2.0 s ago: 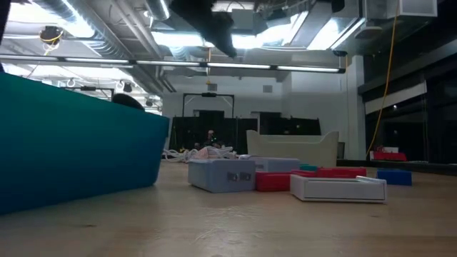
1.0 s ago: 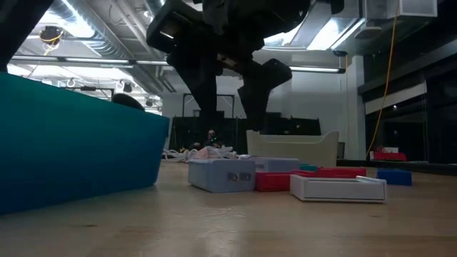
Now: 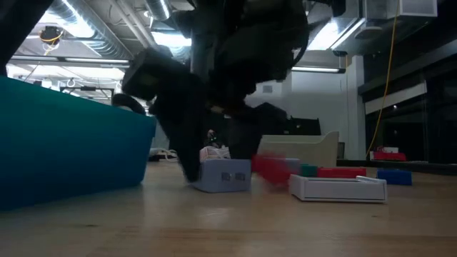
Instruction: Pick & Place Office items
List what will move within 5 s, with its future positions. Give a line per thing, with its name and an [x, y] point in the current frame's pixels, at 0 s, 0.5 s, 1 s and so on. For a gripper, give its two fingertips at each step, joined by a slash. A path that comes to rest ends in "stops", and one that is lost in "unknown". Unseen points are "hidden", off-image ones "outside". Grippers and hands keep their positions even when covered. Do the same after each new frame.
grey printed box: [218, 175] [216, 173] [219, 100] [173, 51] [96, 80] [64, 86] hidden hidden hidden hidden hidden
red box: [275, 172] [283, 178] stops
robot's left gripper: [234, 192]/[183, 186] [228, 192]/[193, 187] [245, 126]/[233, 113] [182, 56]/[172, 36] [106, 103]/[98, 89] [71, 102]/[56, 84] [10, 151]/outside [60, 123]/[48, 91] [159, 49]/[170, 12] [189, 84]/[198, 64] [222, 114]/[217, 110]
robot's right gripper: outside outside outside/[294, 0] outside/[294, 0] outside/[294, 1] outside/[294, 1] outside/[294, 2] outside [259, 30]/[265, 51] [260, 57]/[270, 75] [258, 45]/[268, 64]

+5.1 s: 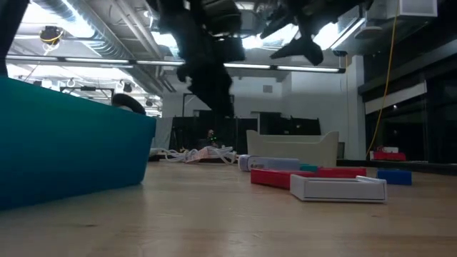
small white and lilac box: [248, 163] [248, 163] [235, 163] [229, 140] [203, 81] [94, 12] hidden hidden hidden hidden hidden
robot's left gripper: [233, 118]/[226, 117] [258, 157]/[242, 163] [245, 169]/[233, 174] [227, 171]/[224, 169] [217, 90]/[215, 82] [95, 29]/[82, 8] outside outside [153, 100]/[158, 77] [244, 114]/[251, 99] [282, 150]/[293, 143]
robot's right gripper: [261, 39]/[271, 58] [274, 13]/[282, 34] [275, 12]/[283, 33] [275, 12]/[283, 33] [275, 12]/[282, 33] [275, 15]/[283, 35] [275, 16]/[283, 36] [275, 16]/[283, 35] [275, 15]/[283, 35] [274, 11]/[281, 31] [274, 10]/[280, 31]

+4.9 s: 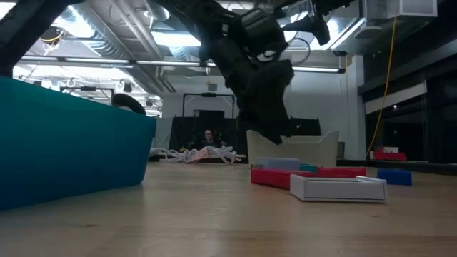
flat grey box: [278, 166] [277, 166] [281, 158] [280, 158] [278, 158] [277, 92] [204, 31] [118, 39] [56, 64] hidden hidden
robot's left gripper: [283, 144]/[292, 136] [273, 163]/[283, 158] [280, 176]/[295, 166] [281, 182]/[296, 168] [279, 184]/[285, 178] [289, 105]/[292, 94] [217, 41]/[217, 29] [132, 56]/[133, 46] [55, 97]/[56, 87] [25, 152]/[34, 134] [94, 79]/[106, 39]
robot's right gripper: [274, 11]/[280, 31] [274, 9]/[280, 30] [274, 12]/[281, 32] [275, 15]/[282, 34] [275, 15]/[282, 34] [275, 15]/[282, 34] [275, 14]/[282, 33] [275, 14]/[281, 33] [274, 8]/[279, 30] [268, 20]/[277, 45] [283, 61]/[297, 83]

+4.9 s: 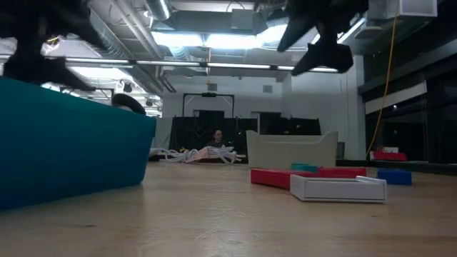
red box: [341, 174] [341, 174] [341, 174] [341, 174] [336, 174] [304, 158] [231, 90] hidden hidden hidden hidden
robot's left gripper: [89, 93]/[104, 55] [102, 48]/[107, 4] [102, 46]/[106, 3] [100, 46]/[102, 2] [99, 47]/[102, 3] [99, 46]/[103, 2] [99, 46]/[103, 1] [99, 47]/[103, 2] [97, 47]/[99, 1] [95, 50]/[97, 6] [95, 50]/[97, 6]
robot's right gripper: [281, 52]/[294, 75] [347, 125]/[359, 128] [332, 152]/[342, 153] [328, 164]/[336, 163] [325, 181]/[334, 179] [276, 159]/[288, 165] [219, 86]/[229, 93] [274, 131]/[283, 131] [268, 127]/[289, 129] [245, 94]/[259, 106] [286, 145]/[307, 151]

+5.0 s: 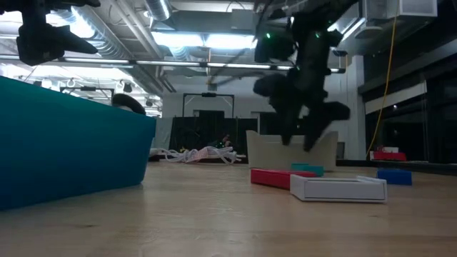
small teal box: [307, 170] [307, 170] [307, 170] [298, 169] [261, 151] [217, 119] [252, 115] [292, 136] hidden hidden hidden
robot's left gripper: [95, 50]/[97, 6] [93, 50]/[95, 5] [92, 50]/[94, 5] [92, 50]/[94, 5] [92, 50]/[94, 5] [92, 50]/[94, 5] [92, 51]/[94, 6] [87, 61]/[91, 18] [86, 62]/[90, 19] [85, 62]/[89, 19] [83, 62]/[86, 18]
robot's right gripper: [286, 145]/[307, 151] [288, 159]/[313, 165] [292, 163]/[318, 168] [296, 176]/[318, 179] [246, 156]/[258, 164] [210, 116]/[218, 127] [245, 111]/[253, 119] [285, 134]/[295, 137] [267, 126]/[288, 135] [230, 72]/[244, 93] [260, 71]/[283, 93]

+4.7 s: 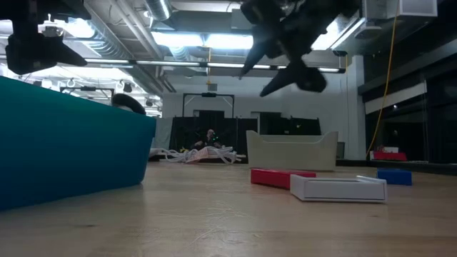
red box: [282, 178] [282, 178] [282, 178] [282, 178] [285, 178] [250, 156] [203, 120] [252, 126] hidden hidden hidden
robot's left gripper: [84, 62]/[87, 19] [82, 62]/[86, 18] [75, 61]/[76, 14] [75, 61]/[74, 14] [75, 61]/[74, 14] [76, 61]/[76, 15] [76, 61]/[76, 14] [77, 60]/[78, 13] [81, 60]/[82, 14] stops
robot's right gripper: [243, 76]/[261, 97] [252, 81]/[278, 103] [257, 141]/[286, 149] [264, 152]/[292, 158] [278, 192]/[307, 196] [242, 173]/[260, 179] [187, 113]/[199, 124] [244, 124]/[255, 128] [262, 131]/[272, 134] [255, 129]/[275, 135] [257, 107]/[268, 123]

